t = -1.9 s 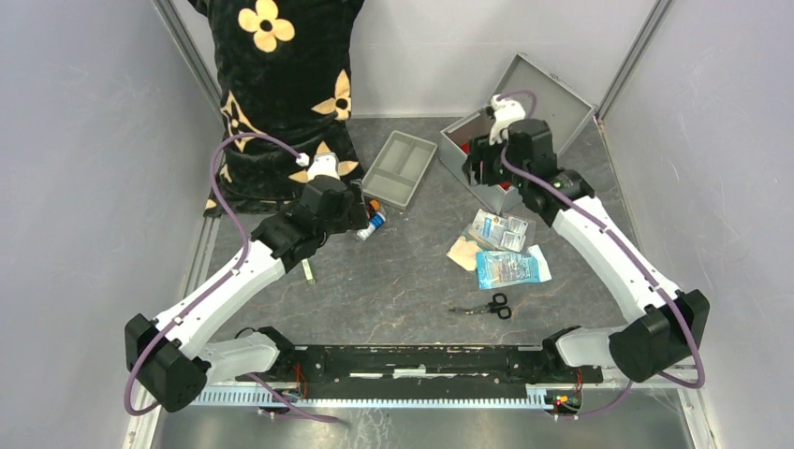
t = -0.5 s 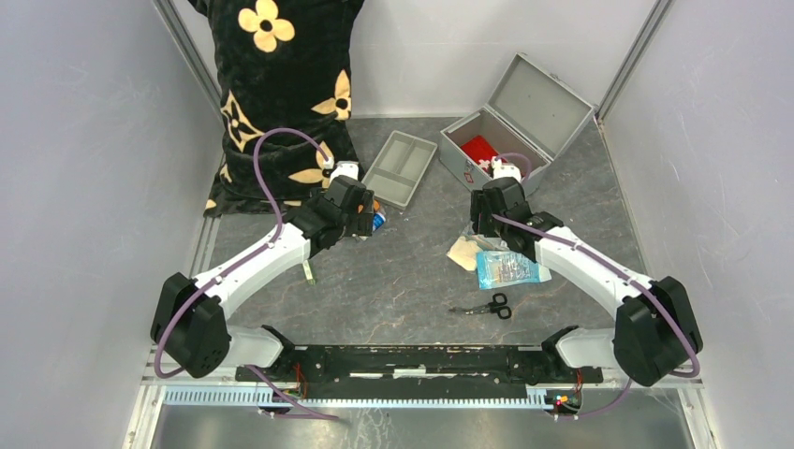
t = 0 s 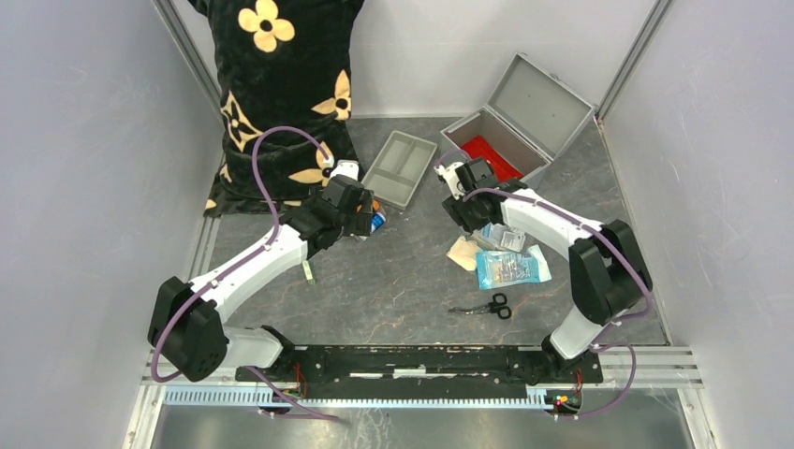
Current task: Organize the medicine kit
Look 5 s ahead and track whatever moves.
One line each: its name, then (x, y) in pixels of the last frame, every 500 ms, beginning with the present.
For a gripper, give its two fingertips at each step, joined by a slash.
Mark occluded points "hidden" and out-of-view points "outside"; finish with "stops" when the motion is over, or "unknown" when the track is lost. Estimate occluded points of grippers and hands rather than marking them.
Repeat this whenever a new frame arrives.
beige gloves in clear packet: (465, 252) (465, 252) (455, 228) (466, 155) (485, 125) (486, 151) stops
robot's left gripper: (329, 218)/(362, 221) (329, 218)/(362, 221) (329, 218)/(362, 221) (329, 218)/(362, 221) (328, 218)/(362, 221) (328, 217)/(362, 220) (324, 214)/(359, 216) (313, 212)/(349, 212) stops
robot's right gripper: (466, 228)/(482, 216) (474, 237)/(478, 232) (463, 216)/(463, 216) (480, 148)/(480, 148) (491, 102)/(491, 102) (506, 134)/(518, 132) (441, 173)/(455, 174) (390, 213)/(404, 220) (375, 219)/(389, 226) (371, 221)/(383, 229) (375, 221)/(380, 224)

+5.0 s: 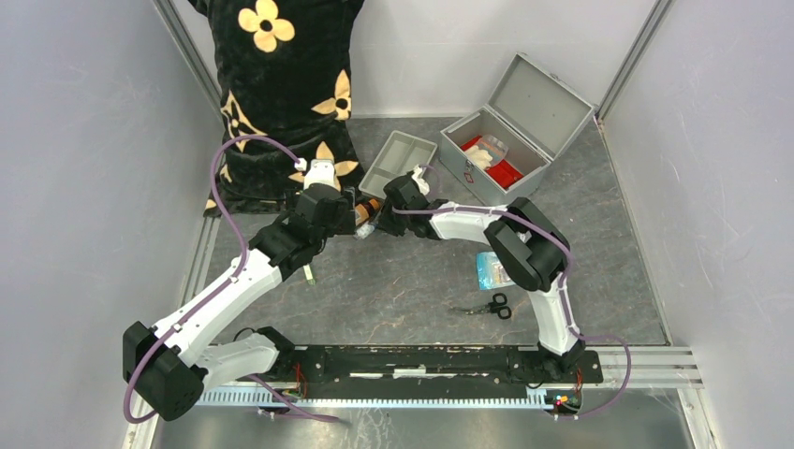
white bottle with blue label: (368, 227) (400, 199) (466, 148) (483, 142) (484, 148) stops
brown bottle with orange cap: (365, 212) (367, 218) (369, 220) (369, 222) (368, 223) (367, 223) (367, 223) hidden (406, 209) (427, 212) (427, 215)
robot's left gripper: (310, 213)/(346, 213) (309, 213)/(346, 213) (309, 213)/(346, 213) (310, 214)/(346, 214) (318, 212)/(353, 212) (349, 203)/(379, 211) (352, 224)/(376, 236) (370, 237)/(383, 244) (399, 216)/(412, 223) (420, 229)/(432, 239) (421, 229)/(432, 238)
robot's right gripper: (373, 220)/(379, 224) (401, 198)/(404, 198) (484, 137)/(489, 138) (482, 132)/(496, 134) (433, 181)/(446, 185) (435, 215)/(450, 217) (440, 238)/(454, 236) (442, 239)/(457, 237) (444, 217)/(455, 219) (433, 184)/(439, 184) (424, 198)/(430, 198)

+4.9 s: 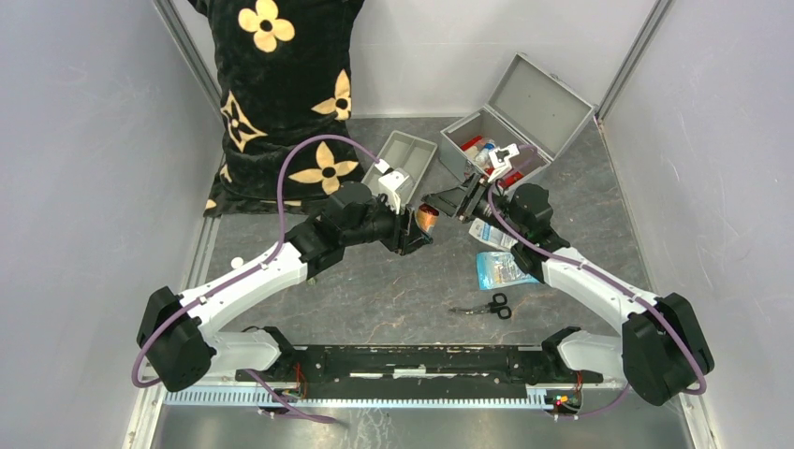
brown bottle with orange cap: (427, 215) (429, 216) (488, 163) (506, 168) (511, 172) (506, 171) (505, 170) (505, 170) (505, 170) (502, 167) (499, 164)
robot's left gripper: (421, 229)/(432, 239) (417, 226)/(435, 242) (368, 221)/(400, 230) (335, 222)/(372, 225) (294, 236)/(331, 226) (287, 256)/(321, 243) (292, 272)/(318, 260) (299, 269)/(317, 261) stops
robot's right gripper: (424, 197)/(431, 197) (427, 198)/(431, 197) (490, 139)/(500, 139) (512, 143)/(522, 144) (514, 155)/(525, 158) (522, 140)/(536, 144) (521, 145)/(536, 148) (511, 157)/(527, 156) (503, 153)/(519, 149) (499, 162)/(507, 160) (501, 154)/(509, 154)

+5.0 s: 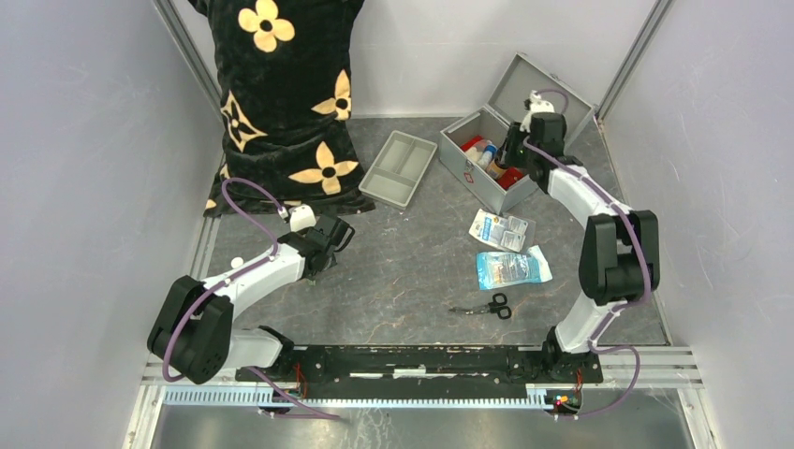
small green box: hidden hidden hidden hidden hidden hidden hidden (471, 140) (496, 163) hidden hidden
robot's left gripper: (302, 268)/(320, 260) (301, 267)/(320, 260) (302, 267)/(319, 260) (305, 266)/(315, 262) (303, 272)/(315, 268) (314, 267)/(318, 265) (394, 179)/(398, 178) (470, 146)/(473, 146) (492, 137)/(500, 136) (451, 139)/(471, 138) (298, 225)/(327, 212)
robot's right gripper: (501, 152)/(510, 153) (516, 142)/(534, 146) (497, 135)/(510, 134) (493, 140)/(507, 139) (491, 138)/(506, 136) (487, 145)/(501, 143) (496, 176)/(511, 173) (510, 200)/(527, 199) (511, 206)/(529, 204) (512, 208)/(530, 206) (497, 218)/(513, 216)

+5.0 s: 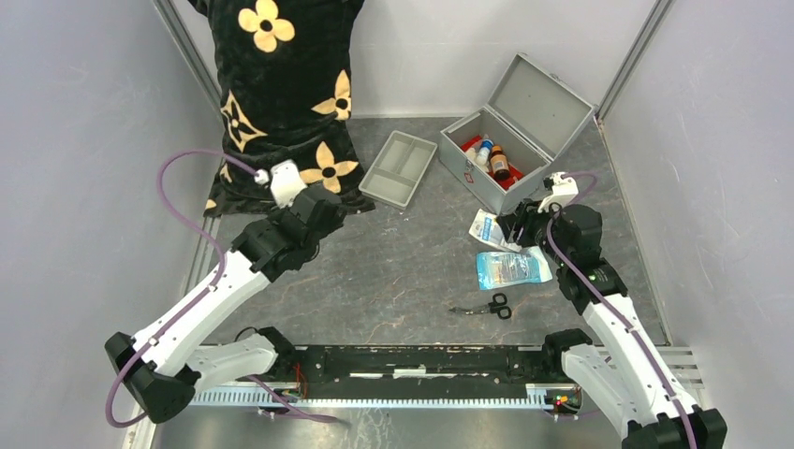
white bottle with green label: hidden (244, 272) (244, 272) (244, 273) (307, 247) (371, 221) (390, 221) (397, 226) (404, 231) stops
robot's left gripper: (300, 224)/(328, 210) (239, 263)/(267, 238) (224, 279)/(246, 251) (233, 271)/(241, 262) (253, 253)/(260, 245) (360, 212)/(369, 210) (383, 212)/(390, 215) (396, 224)/(401, 229) stops
robot's right gripper: (497, 217)/(513, 216) (490, 218)/(505, 216) (486, 218)/(500, 216) (486, 218)/(500, 216) (485, 218)/(500, 216) (451, 233)/(463, 221) (423, 248)/(433, 222) (407, 251)/(415, 225) (405, 247)/(409, 230) stops

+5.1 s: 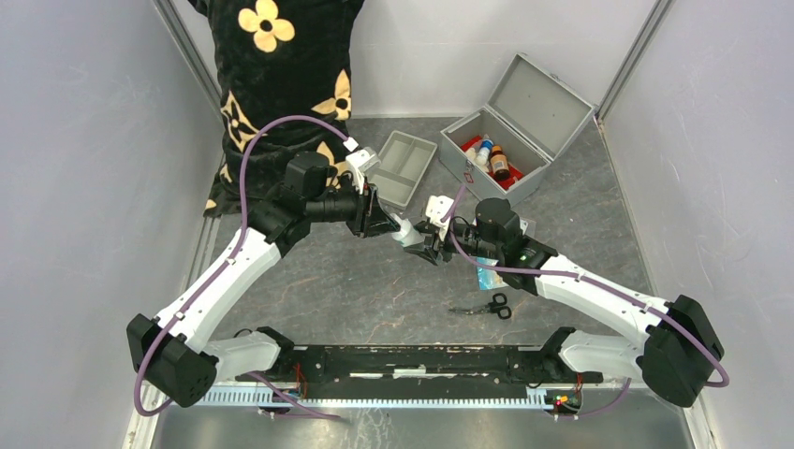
brown bottle with orange cap: (499, 162) (499, 162) (499, 162) (499, 162) (499, 162) (499, 162) (499, 162) (499, 162) (476, 174) (435, 196) (393, 218)
white bottle with green label: (404, 231) (404, 231) (406, 231) (387, 225) (359, 233) (347, 240) (344, 243) (344, 244) (339, 243) (329, 242) (320, 240)
robot's left gripper: (395, 221)/(400, 227) (396, 221)/(402, 227) (397, 221)/(403, 226) (372, 205)/(382, 207) (346, 221)/(356, 222) (337, 229)/(347, 230) (337, 232)/(347, 233) (337, 232)/(347, 233) (330, 230)/(340, 231) (304, 227)/(315, 226) (308, 228)/(318, 227)
robot's right gripper: (405, 246)/(410, 230) (406, 246)/(410, 230) (406, 247)/(412, 228) (438, 183)/(464, 167) (487, 140)/(508, 135) (496, 149)/(512, 144) (492, 158)/(508, 153) (494, 162)/(505, 159) (504, 155)/(512, 153) (491, 134)/(500, 131) (397, 205)/(403, 200)

